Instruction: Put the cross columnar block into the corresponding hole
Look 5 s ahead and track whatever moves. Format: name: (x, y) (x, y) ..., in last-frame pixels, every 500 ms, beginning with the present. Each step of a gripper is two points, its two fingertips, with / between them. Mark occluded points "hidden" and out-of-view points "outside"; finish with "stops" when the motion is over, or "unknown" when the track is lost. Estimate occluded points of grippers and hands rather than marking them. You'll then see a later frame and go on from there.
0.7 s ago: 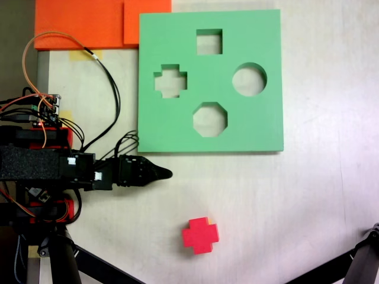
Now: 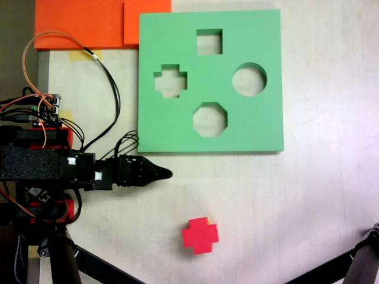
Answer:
red cross-shaped block: (200, 235) (200, 235) (200, 235) (200, 235) (200, 235) (200, 235) (200, 235) (200, 234) (198, 231) (193, 200) (188, 151)
gripper: (169, 173)/(144, 173) (169, 180)/(144, 176) (152, 197)/(131, 181) (154, 202)/(126, 179) (195, 231)/(148, 187) (211, 244)/(169, 200) (210, 248)/(171, 204) (200, 238)/(172, 207) (193, 237)/(168, 206) (194, 223)/(165, 193) (189, 163)/(152, 144)

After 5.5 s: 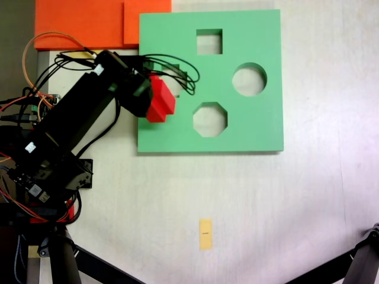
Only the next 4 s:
red cross-shaped block: (155, 98) (165, 76) (168, 72) (168, 73) (169, 75) stops
gripper: (168, 111)/(127, 105) (180, 85)/(140, 83) (182, 80)/(143, 79) (184, 81)/(145, 79) (190, 84)/(149, 81) (206, 66)/(141, 66) (171, 132)/(137, 131) (204, 183)/(176, 177) (174, 178)/(148, 176)

